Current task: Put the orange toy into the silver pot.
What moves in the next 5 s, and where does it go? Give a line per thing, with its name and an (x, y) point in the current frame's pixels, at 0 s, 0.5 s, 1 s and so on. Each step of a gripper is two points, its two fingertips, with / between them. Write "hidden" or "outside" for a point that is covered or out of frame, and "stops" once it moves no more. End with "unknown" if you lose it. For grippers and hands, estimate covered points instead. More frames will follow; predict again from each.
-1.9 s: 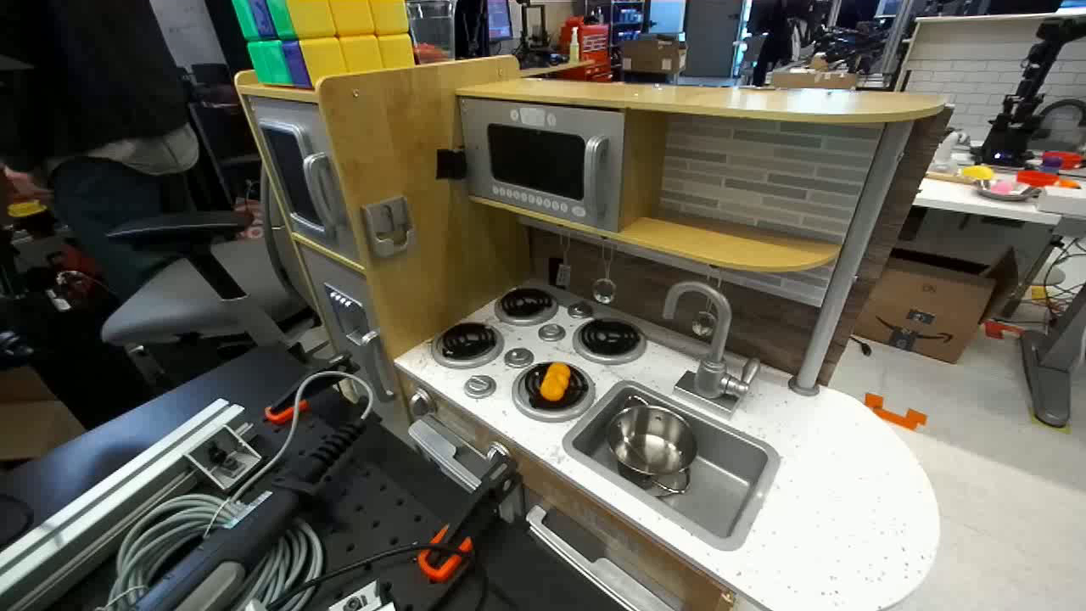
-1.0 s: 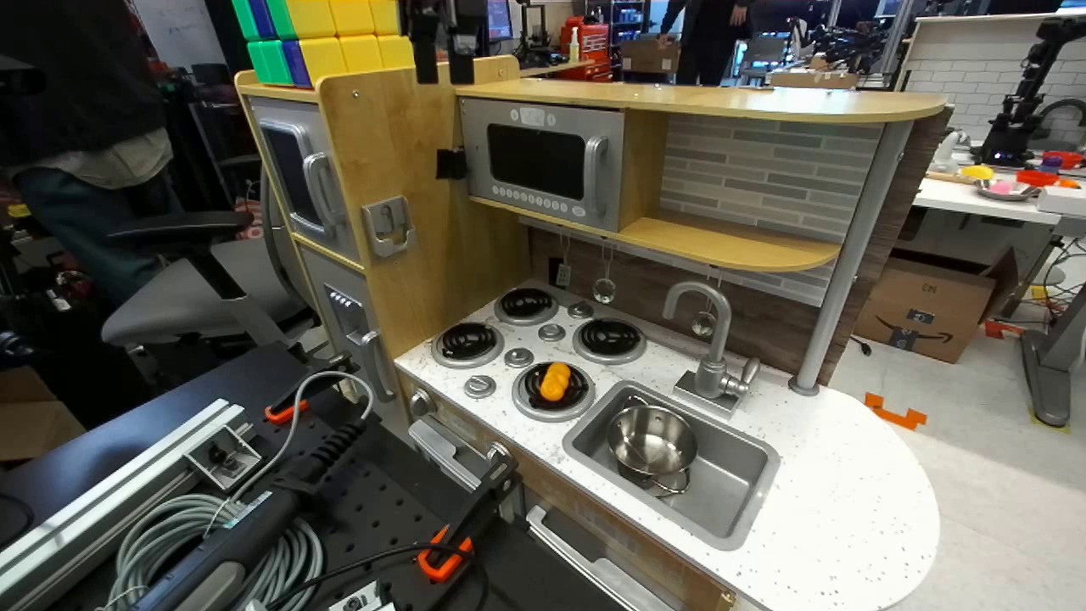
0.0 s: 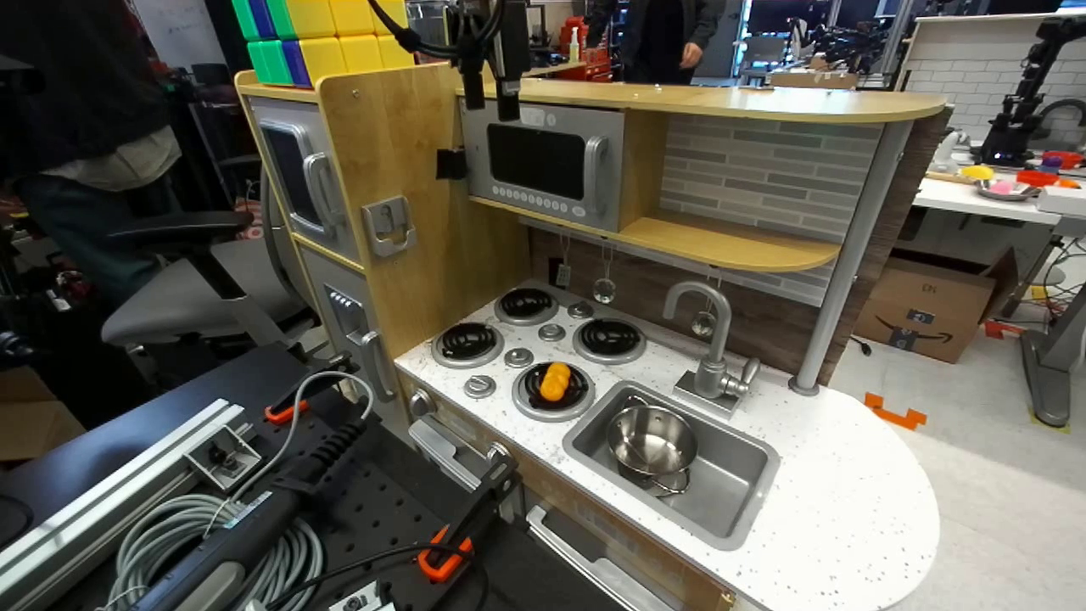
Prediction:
gripper: (512, 119)/(480, 110) (561, 228)/(527, 215) (578, 308)/(548, 293) (590, 318)/(561, 305) (624, 301)/(574, 299) (620, 312)/(560, 311) (569, 366)/(518, 347) (537, 421)/(500, 387) (554, 405)/(516, 374) (558, 400)/(520, 374) (554, 396)/(527, 378)

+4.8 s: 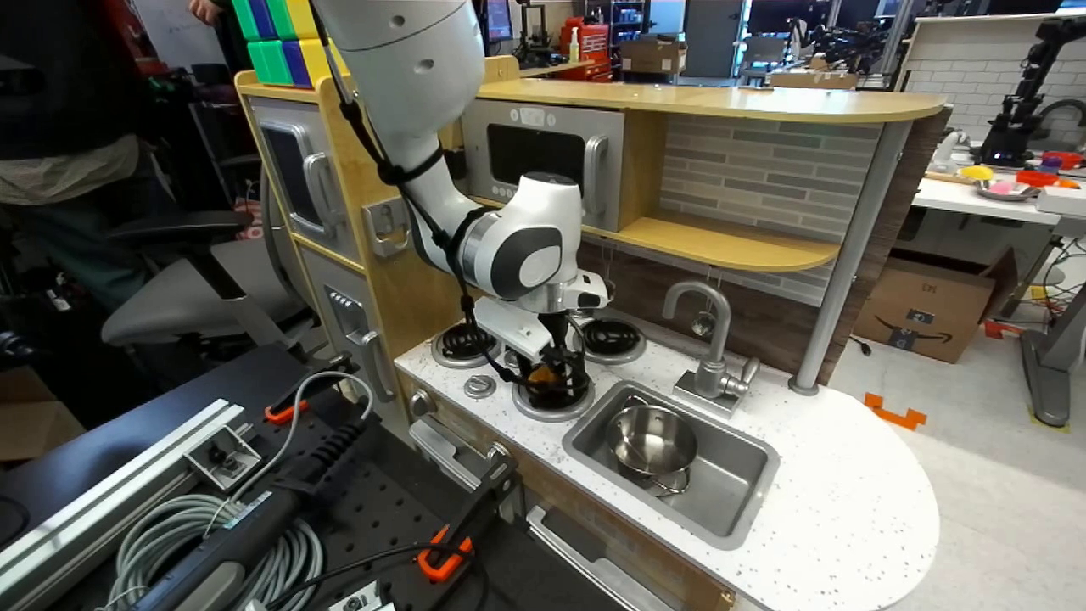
orange toy: (545, 372) (545, 372) (545, 372) (545, 372) (545, 372) (545, 371) (547, 371) (548, 370) (565, 372) (609, 391) (641, 414)
gripper: (557, 397)/(526, 377) (554, 395)/(527, 377) (552, 386)/(530, 370) (580, 345)/(557, 329) (585, 334)/(555, 311) (579, 360)/(544, 333) (546, 376)/(520, 353) (548, 377)/(535, 365) (556, 382)/(544, 369) (608, 398)/(599, 382) (629, 422)/(627, 404)

